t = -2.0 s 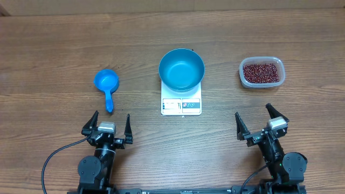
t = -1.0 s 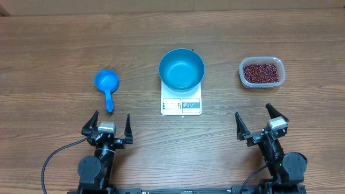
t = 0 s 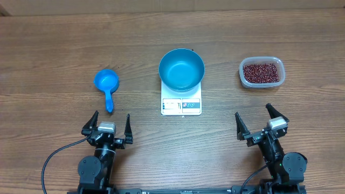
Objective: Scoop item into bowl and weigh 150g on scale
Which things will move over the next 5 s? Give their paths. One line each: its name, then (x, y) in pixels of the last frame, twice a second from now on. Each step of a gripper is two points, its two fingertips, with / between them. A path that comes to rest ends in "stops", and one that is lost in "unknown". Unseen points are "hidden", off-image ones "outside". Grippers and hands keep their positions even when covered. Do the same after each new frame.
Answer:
robot's left gripper: (99, 112)/(128, 115) (99, 112)/(128, 115) (99, 112)/(128, 115) (98, 112)/(127, 115) (97, 111)/(126, 114) (95, 111)/(125, 114) (89, 110)/(122, 114) (95, 97)/(127, 104) (105, 81)/(135, 88) (86, 79)/(111, 76) (91, 83)/(109, 78)

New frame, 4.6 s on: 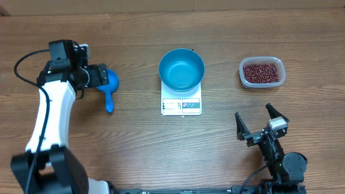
blue measuring scoop: (107, 89) (107, 89) (107, 89) (107, 89) (107, 89) (107, 89) (107, 89) (107, 89) (107, 89) (107, 90) (105, 82)
robot's left gripper: (83, 79)/(107, 74) (95, 84)/(112, 80) (106, 90)/(118, 87) (95, 100)/(104, 94) (101, 107)/(107, 101) (96, 99)/(103, 94) (98, 76)/(112, 72) (85, 76)/(100, 75) (93, 82)/(104, 82) (101, 83)/(101, 83) (98, 80)/(98, 80)

